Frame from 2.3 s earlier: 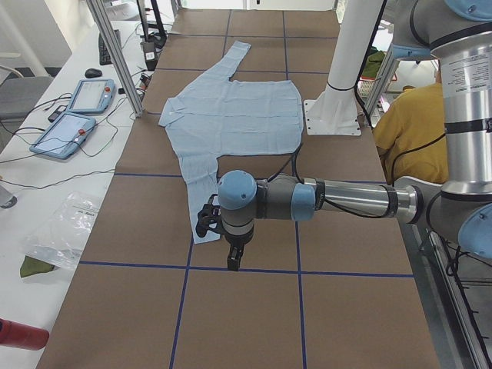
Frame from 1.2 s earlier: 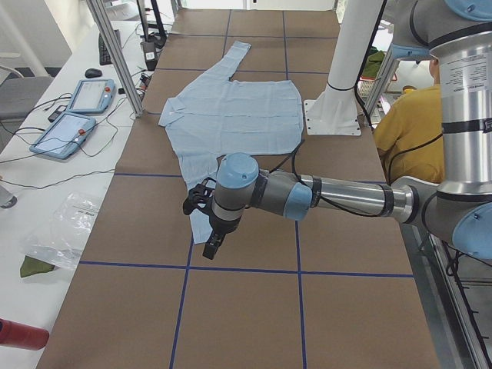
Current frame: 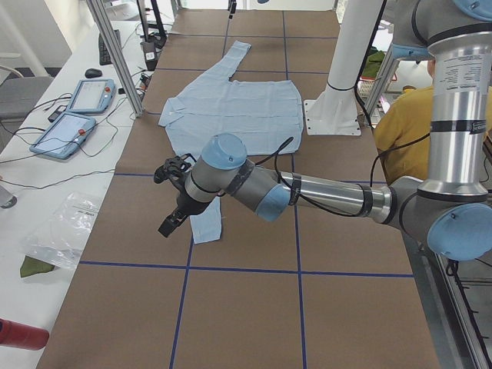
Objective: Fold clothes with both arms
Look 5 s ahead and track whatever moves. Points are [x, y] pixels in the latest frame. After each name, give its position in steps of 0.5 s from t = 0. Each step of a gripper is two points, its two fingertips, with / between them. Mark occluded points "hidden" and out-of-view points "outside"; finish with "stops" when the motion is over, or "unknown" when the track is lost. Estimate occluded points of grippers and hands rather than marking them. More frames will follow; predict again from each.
robot's right gripper: [231, 18]/[230, 10] [231, 33]/[230, 28] [237, 40]/[235, 36] [239, 43]/[237, 39] [239, 44]/[237, 41] [238, 43]/[238, 43] [233, 41]/[233, 41] [223, 34]/[223, 34] [209, 51]/[209, 51] [198, 73]/[198, 73] [199, 88]/[199, 88]

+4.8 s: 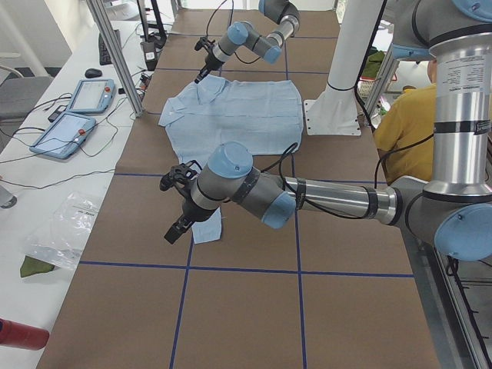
robot's left gripper: [170, 240]/[191, 220] [172, 243]/[192, 223] [172, 243]/[192, 223] [172, 242]/[193, 222] [181, 227]/[202, 209] [191, 226]/[209, 207] [201, 233]/[213, 213] [211, 234]/[216, 219] [216, 239]/[219, 227] stops
robot's right gripper: [196, 82]/[196, 82] [205, 96]/[205, 96] [201, 107]/[204, 101] [195, 104]/[201, 94] [193, 83]/[196, 73] [208, 42]/[206, 35] [221, 27]/[218, 21] [224, 26]/[220, 19] stops

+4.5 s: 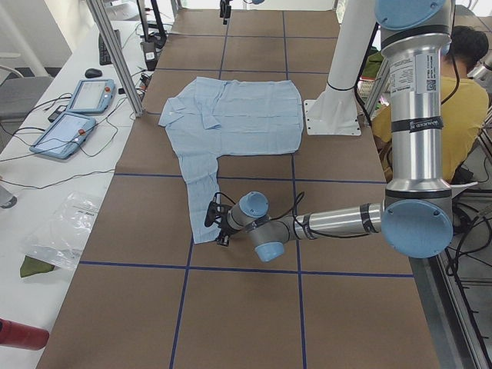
light blue shirt: [227, 128] [227, 128] [227, 128] [227, 128] [227, 127] [228, 126] [228, 125] [229, 122] [230, 119] stops
robot's left gripper: [217, 240]/[220, 228] [217, 240]/[220, 228] [217, 239]/[220, 228] [219, 239]/[222, 228] [221, 236]/[222, 231] [221, 222]/[221, 222] [207, 174]/[207, 174] [200, 125]/[200, 125] [201, 89]/[201, 89] [207, 77]/[207, 77] [222, 81]/[222, 81]

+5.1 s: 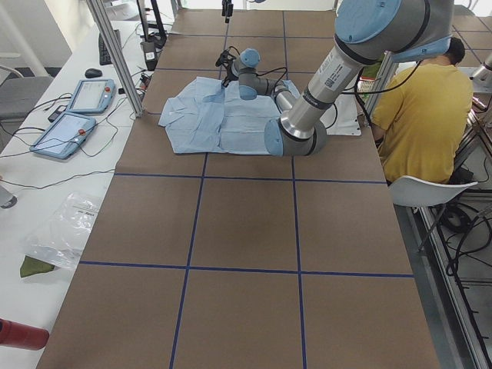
robot's left gripper: [224, 82]/[224, 82] [227, 83]/[231, 76] [223, 92]/[232, 79] [226, 108]/[236, 96] [249, 128]/[256, 113] [280, 146]/[283, 130] [294, 155]/[295, 141] [296, 151]/[296, 148] stops
robot's right gripper: [227, 24]/[224, 17] [227, 24]/[224, 17] [226, 26]/[225, 20] [238, 42]/[238, 36] [261, 61]/[261, 53] [273, 67]/[273, 60] [276, 67]/[275, 59] stops

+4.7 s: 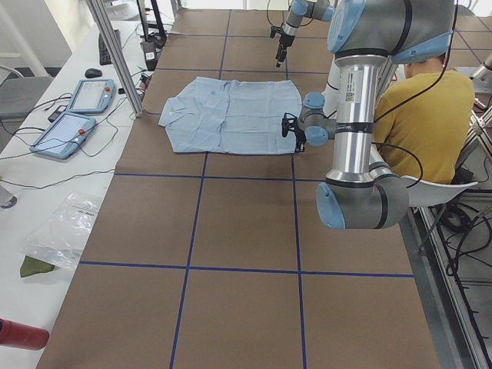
light blue shirt: [232, 118] [232, 118] [232, 118] [232, 118] [232, 118] [232, 118] [232, 118] [232, 117] [233, 115] [236, 115] [242, 115]
robot's left gripper: [296, 151]/[296, 151] [296, 150]/[296, 150] [293, 148]/[293, 147] [291, 145]/[291, 145] [290, 143]/[290, 143] [290, 143]/[290, 143] [290, 143]/[290, 143] [290, 143]/[290, 143] [291, 138]/[291, 138] [308, 120]/[308, 120] [321, 108]/[321, 107]
robot's right gripper: [277, 68]/[277, 61] [279, 69]/[278, 62] [282, 73]/[282, 66] [285, 78]/[285, 73] [287, 82]/[286, 78] [287, 83]/[287, 79] [289, 85]/[288, 82] [288, 84]/[288, 83] [287, 80]/[287, 80] [296, 66]/[296, 66] [306, 53]/[306, 53]

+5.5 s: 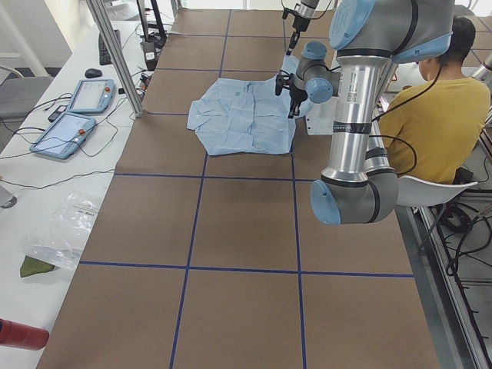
light blue shirt: [248, 115] [241, 115] [235, 116] [231, 117] stops
robot's left gripper: [291, 118]/[291, 118] [258, 110]/[258, 110] [232, 110]/[232, 110] [211, 132]/[211, 132] [203, 141]/[203, 141] [201, 142]/[201, 142] [202, 142]/[202, 142] [202, 144]/[202, 144] [207, 145]/[211, 138] [232, 145]/[238, 131] [253, 150]/[257, 135]
robot's right gripper: [288, 56]/[288, 56] [266, 61]/[267, 61] [246, 60]/[246, 60] [231, 71]/[231, 71] [225, 74]/[225, 74] [222, 71]/[222, 71] [219, 74]/[220, 74] [218, 74]/[218, 74] [218, 76]/[220, 71] stops

